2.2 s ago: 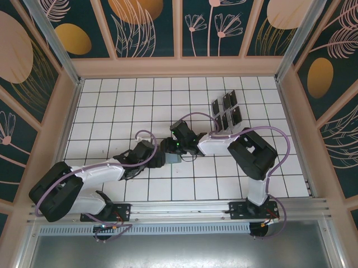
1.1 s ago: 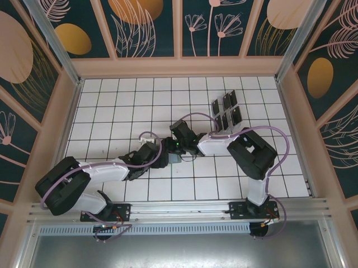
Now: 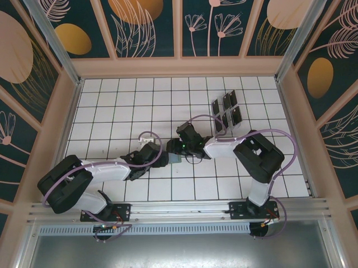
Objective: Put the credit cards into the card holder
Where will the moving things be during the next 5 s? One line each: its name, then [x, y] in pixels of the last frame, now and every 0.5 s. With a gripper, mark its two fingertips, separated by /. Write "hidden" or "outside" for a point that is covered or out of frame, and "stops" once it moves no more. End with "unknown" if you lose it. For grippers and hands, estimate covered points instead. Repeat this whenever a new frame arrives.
pale green card holder: [164, 154] [163, 154] [161, 154] [159, 155] [159, 155] [171, 150] [172, 150] [172, 150] [171, 150] stops
black credit card: hidden hidden hidden [156, 152] [156, 152] [163, 150] [165, 150] [165, 150] [164, 150] stops
robot's left gripper: [145, 155]/[164, 155] [146, 155]/[164, 155] [142, 154]/[160, 153] [140, 152]/[158, 150] [139, 153]/[157, 150] [142, 151]/[161, 150] [145, 152]/[163, 152] [146, 151]/[165, 151] [148, 151]/[166, 152] [148, 150]/[167, 150] [150, 154]/[168, 156]
robot's right gripper: [169, 148]/[176, 149] [166, 147]/[173, 149] [165, 148]/[171, 150] [162, 148]/[169, 150] [162, 148]/[168, 150] [173, 145]/[180, 146] [174, 146]/[182, 146] [172, 146]/[179, 146] [169, 147]/[176, 147] [168, 145]/[175, 147] [165, 146]/[171, 148]

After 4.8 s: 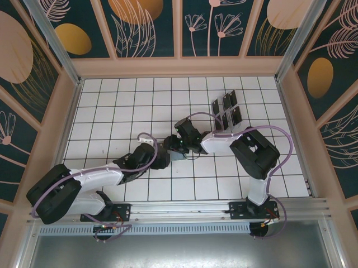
robot's right gripper: [165, 146]/[172, 147] [165, 147]/[171, 149] [165, 147]/[171, 149] [169, 140]/[175, 142] [173, 146]/[180, 148] [172, 147]/[179, 149] [169, 147]/[175, 149] [171, 146]/[177, 148] [172, 146]/[178, 148] [170, 145]/[176, 147] [169, 145]/[175, 147]

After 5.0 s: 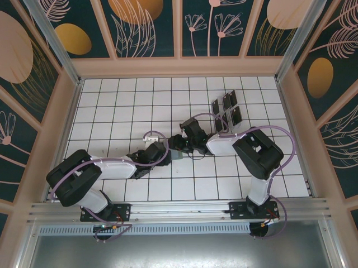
robot's left gripper: [148, 153]/[166, 153] [142, 154]/[161, 154] [131, 154]/[151, 152] [139, 154]/[158, 153] [138, 154]/[157, 153] [135, 156]/[154, 154] [139, 152]/[158, 151] stops

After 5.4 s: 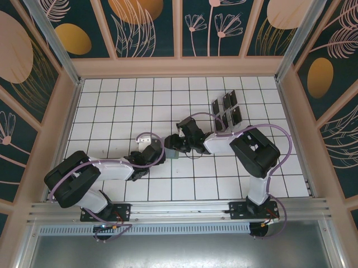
robot's left gripper: [141, 153]/[159, 151] [141, 153]/[159, 151] [131, 146]/[150, 141] [128, 146]/[147, 140] [136, 134]/[155, 131] [139, 128]/[158, 125] [140, 129]/[158, 126] stops
robot's right gripper: [165, 144]/[172, 146] [163, 144]/[169, 146] [151, 139]/[158, 141] [146, 139]/[153, 140] [196, 101]/[204, 103] [226, 114]/[231, 114] [230, 115]/[234, 115] [233, 114]/[235, 114] [236, 114]/[237, 114] [234, 114]/[237, 114] [225, 110]/[229, 111]

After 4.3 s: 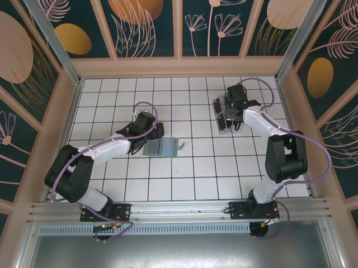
black credit card: [221, 122] [221, 122] [221, 122] [221, 122] [221, 122] [220, 121] [220, 117] [213, 113] [185, 130] [168, 141] [165, 145]
robot's left gripper: [140, 130]/[159, 127] [140, 130]/[159, 128] [140, 131]/[159, 128] [140, 131]/[159, 129] [140, 131]/[159, 129] [141, 131]/[159, 129] [140, 131]/[159, 129] [137, 135]/[156, 133] [131, 141]/[150, 138] [130, 142]/[149, 138] [130, 145]/[148, 141]
robot's right gripper: [236, 114]/[236, 114] [230, 112]/[234, 112] [222, 117]/[226, 117] [222, 118]/[226, 118] [221, 120]/[223, 120] [221, 119]/[221, 119] [221, 116]/[221, 116] [218, 104]/[218, 104] [188, 126]/[188, 126] [171, 140]/[171, 140] [166, 143]/[166, 143]

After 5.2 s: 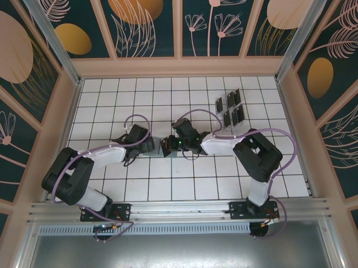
pale green card holder: [160, 147] [169, 144] [175, 141] stops
black credit card: [154, 146] [163, 143] [169, 140] stops
black credit card: [166, 147] [176, 145] [182, 141] [182, 140] [182, 137] [180, 137] stops
robot's left gripper: [130, 147]/[148, 143] [132, 143]/[151, 139] [140, 141]/[158, 139] [146, 138]/[164, 139] [143, 141]/[161, 142] stops
robot's right gripper: [168, 144]/[168, 144] [181, 141]/[181, 141] [183, 136]/[183, 136] [186, 137]/[186, 137] [186, 135]/[186, 135] [184, 135]/[184, 135] stops

